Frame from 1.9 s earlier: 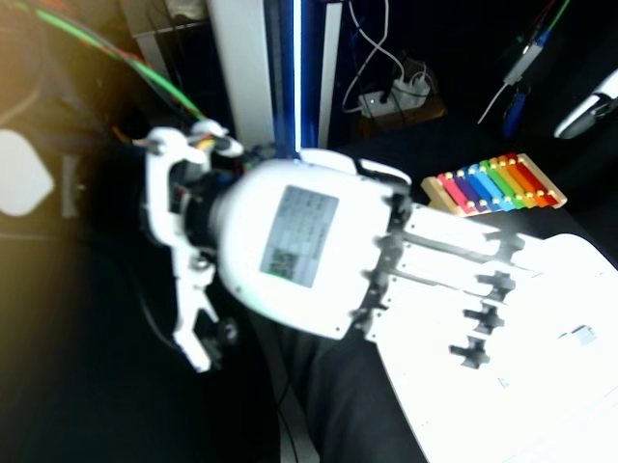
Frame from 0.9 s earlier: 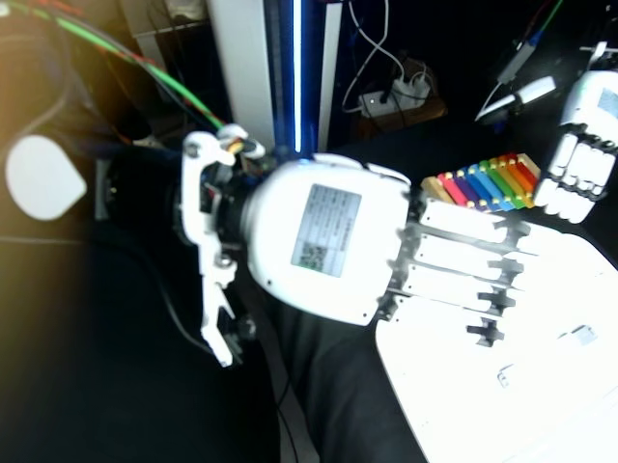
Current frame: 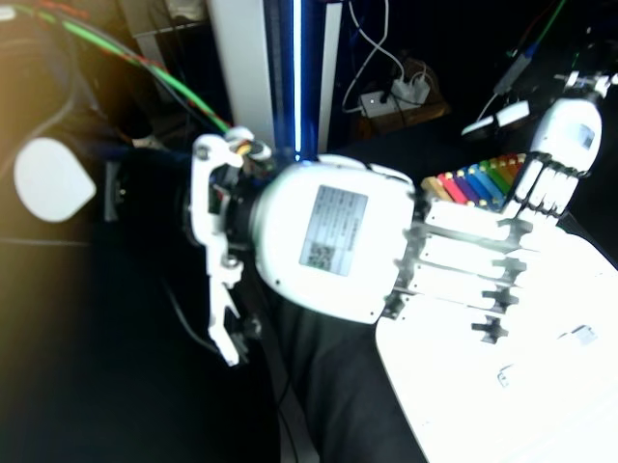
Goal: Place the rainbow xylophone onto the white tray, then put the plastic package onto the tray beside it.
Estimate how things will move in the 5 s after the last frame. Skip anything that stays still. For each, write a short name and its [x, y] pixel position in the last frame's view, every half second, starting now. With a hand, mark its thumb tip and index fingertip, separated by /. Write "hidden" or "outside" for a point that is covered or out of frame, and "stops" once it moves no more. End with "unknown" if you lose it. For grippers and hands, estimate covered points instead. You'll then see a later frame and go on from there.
rainbow xylophone: [493, 187] [493, 186] [494, 186] [498, 189] [504, 192] [520, 192] [550, 207] [586, 233] [616, 265] [614, 304] [595, 324]
left robot hand: [413, 183]/[565, 238] [413, 183]/[563, 238] [413, 181]/[563, 237] [414, 178]/[564, 237] [416, 178]/[565, 237] [418, 180]/[566, 237] [419, 179]/[569, 236] [420, 176]/[574, 233] [422, 171]/[580, 223] [428, 167]/[593, 204] [427, 159]/[593, 193]
right robot hand: [463, 133]/[498, 224] [464, 147]/[496, 225] [465, 157]/[496, 226] [466, 160]/[498, 226] [471, 164]/[506, 227] [483, 165]/[530, 227] [511, 180]/[561, 241] [547, 206]/[592, 265] [576, 237]/[616, 294] [578, 266]/[616, 334] [558, 284]/[616, 366]

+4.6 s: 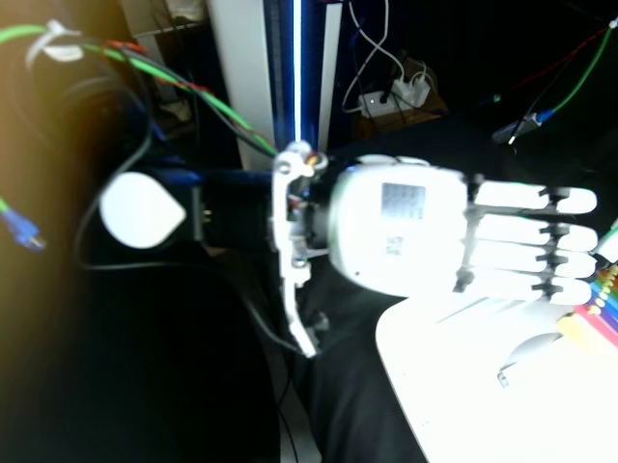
rainbow xylophone: [613, 312] [591, 327] [582, 327] [571, 335] stops
left robot hand: [430, 166]/[596, 201] [427, 157]/[593, 191] [427, 149]/[591, 188] [428, 148]/[600, 180] [414, 150]/[563, 179] [401, 153]/[526, 177] [378, 160]/[477, 183] [351, 170]/[427, 198] [339, 173]/[413, 206] [322, 170]/[398, 213] [314, 162]/[401, 225]
right robot hand: [578, 272]/[616, 342] [553, 287]/[616, 371] [541, 289]/[606, 383] [534, 302]/[616, 386] [542, 262]/[616, 340] [551, 222]/[616, 293] [561, 184]/[616, 256] [567, 159]/[616, 235] [562, 151]/[616, 231] [551, 144]/[616, 227] [545, 146]/[616, 227]

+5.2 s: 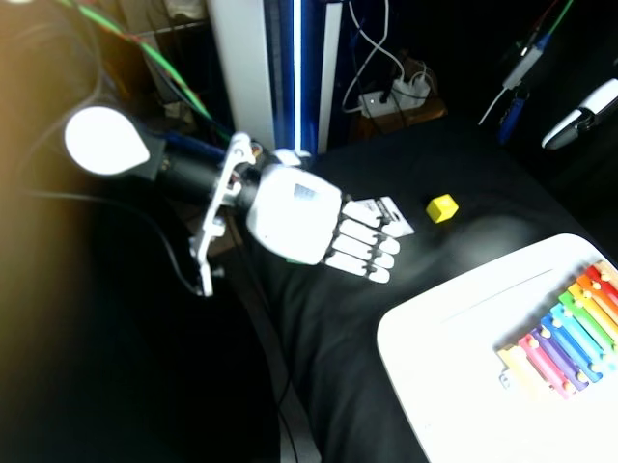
white plastic package: [341, 226] [341, 226] [341, 226] [341, 226] [341, 228] [342, 231] [343, 232] [348, 233] [369, 233] [397, 231] [430, 249]
left robot hand: [311, 159]/[403, 230] [309, 165]/[395, 239] [306, 171]/[387, 249] [306, 186]/[379, 253] [312, 206]/[370, 251] [321, 219]/[361, 247] [324, 221]/[362, 248] [332, 221]/[370, 247] [359, 216]/[401, 238] [392, 208]/[437, 226] [428, 222]/[476, 239]
right robot hand: [543, 147]/[616, 227] [542, 150]/[616, 229] [542, 153]/[616, 231] [540, 154]/[616, 231] [537, 154]/[616, 231] [536, 157]/[616, 231] [536, 159]/[616, 231] [530, 160]/[616, 231] [529, 162]/[616, 231] stops

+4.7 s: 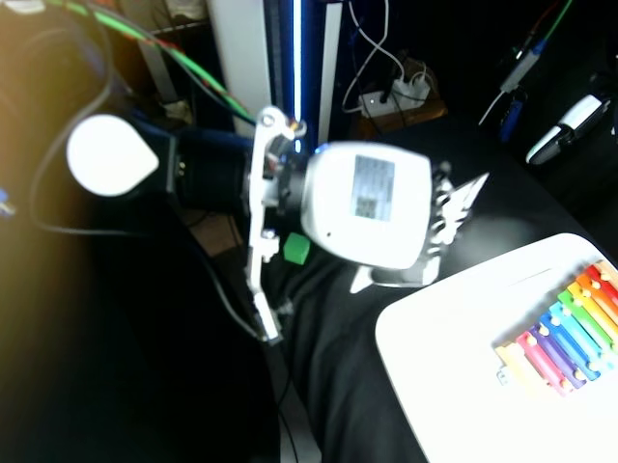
white plastic package: [408, 230] [444, 261] [481, 293] [517, 325] [487, 337] [463, 340] [463, 337] [467, 337] stops
left robot hand: [404, 205]/[450, 220] [445, 234]/[493, 251] [485, 264]/[537, 282] [526, 294]/[580, 313] [497, 304]/[542, 331] [469, 305]/[507, 334] [452, 286]/[515, 325] [435, 228]/[559, 282] [439, 145]/[601, 192] [416, 86]/[597, 61] [372, 34]/[579, 2]
right robot hand: [527, 161]/[616, 231] [522, 159]/[616, 230] [518, 157]/[616, 229] [513, 155]/[616, 228] [505, 154]/[612, 226] [502, 153]/[609, 225] [502, 156]/[605, 226] [506, 152]/[614, 217] [523, 134]/[616, 197] [536, 106]/[616, 154] outside

